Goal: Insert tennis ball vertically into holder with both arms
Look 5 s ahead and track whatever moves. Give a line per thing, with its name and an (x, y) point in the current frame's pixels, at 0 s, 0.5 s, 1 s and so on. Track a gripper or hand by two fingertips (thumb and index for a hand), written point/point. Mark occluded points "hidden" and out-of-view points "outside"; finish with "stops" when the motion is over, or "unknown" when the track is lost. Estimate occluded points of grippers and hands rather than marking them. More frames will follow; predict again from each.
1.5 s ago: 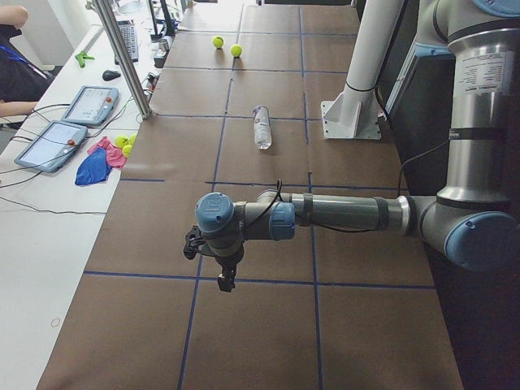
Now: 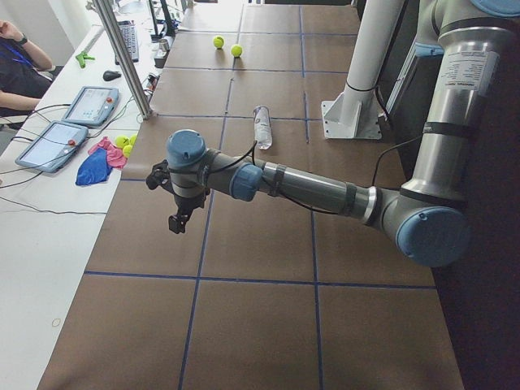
clear tennis ball can: (262, 128) (262, 128) (262, 128) (262, 128) (262, 128) (262, 128) (262, 128) (262, 128) (261, 127) (258, 121) (248, 103)
hand on the right: (2, 32)/(1, 24) (2, 33)/(0, 25) (2, 34)/(0, 26) (2, 35)/(0, 26) (2, 35)/(0, 26) (2, 35)/(0, 26) (2, 35)/(0, 26) (3, 37)/(0, 27) (18, 61)/(18, 62) (28, 79)/(31, 88) (27, 81)/(32, 90)
robot's left gripper: (181, 227)/(199, 205) (177, 147)/(200, 138) (203, 113)/(224, 109) (232, 98)/(251, 97) (248, 100)/(266, 100) (253, 108)/(271, 110) (253, 114)/(271, 115) (253, 118)/(270, 119) (253, 121)/(268, 122) (250, 114)/(264, 115) (233, 88)/(247, 88)

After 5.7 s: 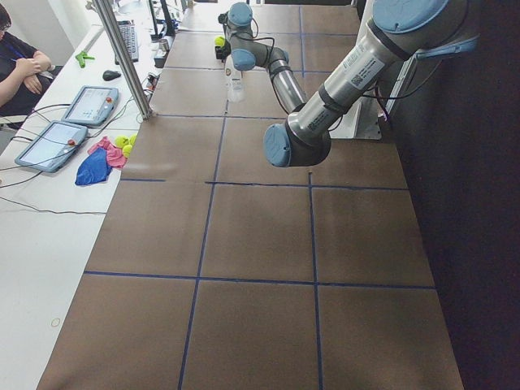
clear tennis ball can: (234, 79) (238, 84) (243, 90) (247, 96) (247, 99) (246, 101) stops
robot's left gripper: (222, 62)/(238, 60) (227, 73)/(243, 71) (230, 75)/(246, 71) (238, 82)/(252, 77) (238, 90)/(252, 86) (236, 91)/(251, 87) stops
robot's right gripper: (248, 6)/(245, 1) (248, 6)/(245, 1) (247, 6)/(245, 0) (247, 6)/(245, 1) (248, 6)/(245, 1) (248, 7)/(245, 1) (248, 7)/(245, 1) (246, 10)/(243, 4) (243, 20)/(240, 13) (242, 36)/(239, 29) (238, 48)/(234, 40)

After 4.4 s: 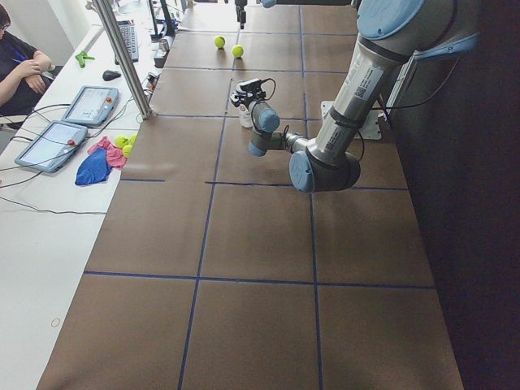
yellow tennis ball: (237, 51) (237, 51) (237, 51) (237, 49) (235, 43) (233, 37) (234, 42) (236, 53) (239, 64) (241, 82) (244, 100)
hand on the right: (28, 82)/(37, 93) (28, 81)/(36, 92) (29, 80)/(35, 91) (26, 74)/(31, 82) (16, 56)/(18, 57) (5, 37)/(5, 31) (2, 31)/(0, 23) stops
robot's right gripper: (242, 31)/(239, 24) (239, 46)/(235, 38) (238, 51)/(234, 44) (240, 57)/(236, 50) (238, 57)/(235, 51) (233, 45)/(231, 39) (235, 46)/(235, 41) (239, 56)/(240, 51) (239, 72)/(240, 65) (239, 80)/(240, 73) (239, 84)/(240, 76)

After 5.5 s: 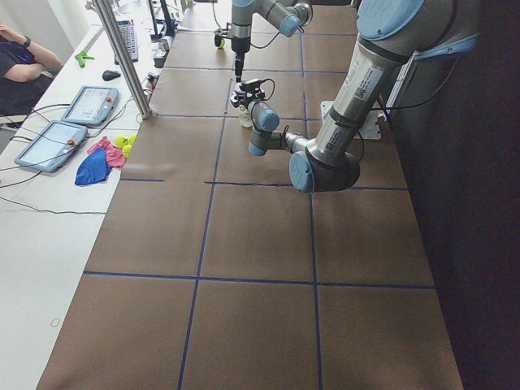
yellow tennis ball: (219, 42) (219, 42) (219, 42) (219, 42) (219, 42) (219, 42) (219, 42) (218, 41) (217, 37) (217, 32) (219, 32)
robot's right gripper: (239, 83)/(241, 72) (232, 74)/(233, 63) (217, 44)/(215, 35) (212, 28)/(207, 19) (217, 36)/(212, 28) (224, 42)/(218, 34) (226, 46)/(219, 38) (225, 48)/(220, 41) (219, 44)/(215, 38) (214, 38)/(212, 34) (225, 37)/(224, 33)

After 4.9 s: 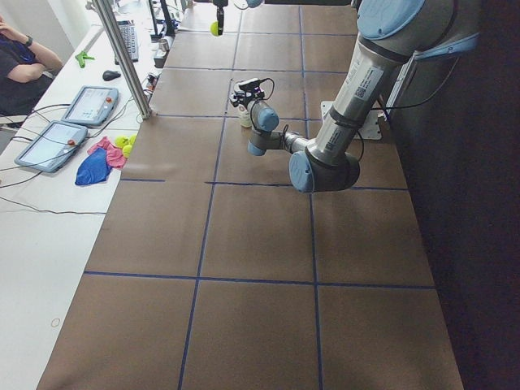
yellow tennis ball: (216, 28) (228, 42) (236, 56) (238, 68) (241, 85) (245, 101) (246, 106) stops
robot's left gripper: (233, 94)/(249, 89) (233, 94)/(249, 89) (234, 94)/(249, 89) (234, 94)/(249, 88) (234, 93)/(249, 88) (234, 94)/(249, 88) (234, 93)/(249, 88) (233, 89)/(250, 83) (226, 82)/(244, 76) (207, 76)/(225, 70) (176, 92)/(195, 86)
robot's right gripper: (220, 37)/(220, 33) (233, 48)/(234, 43) (242, 67)/(243, 61) (240, 77)/(242, 70) (242, 82)/(243, 75) (243, 83)/(244, 74) (243, 82)/(244, 72) (236, 73)/(237, 63) (226, 56)/(225, 46) (220, 34)/(217, 25) (226, 14)/(221, 6)

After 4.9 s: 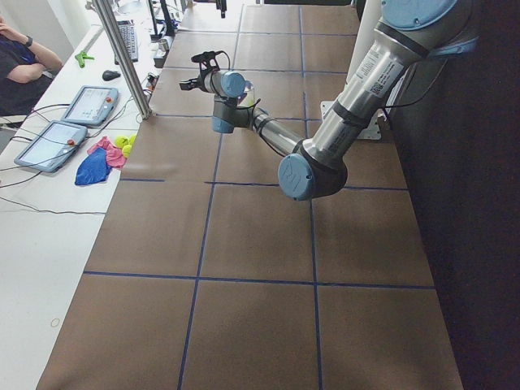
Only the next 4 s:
robot's left gripper: (184, 85)/(203, 79) (168, 116)/(187, 108) (160, 149)/(177, 136) (161, 184)/(177, 166) (182, 239)/(195, 216) (219, 280)/(226, 252) (229, 287)/(235, 258) stops
robot's right gripper: (224, 20)/(219, 12) (236, 3)/outside (256, 0)/outside (260, 0)/outside stops

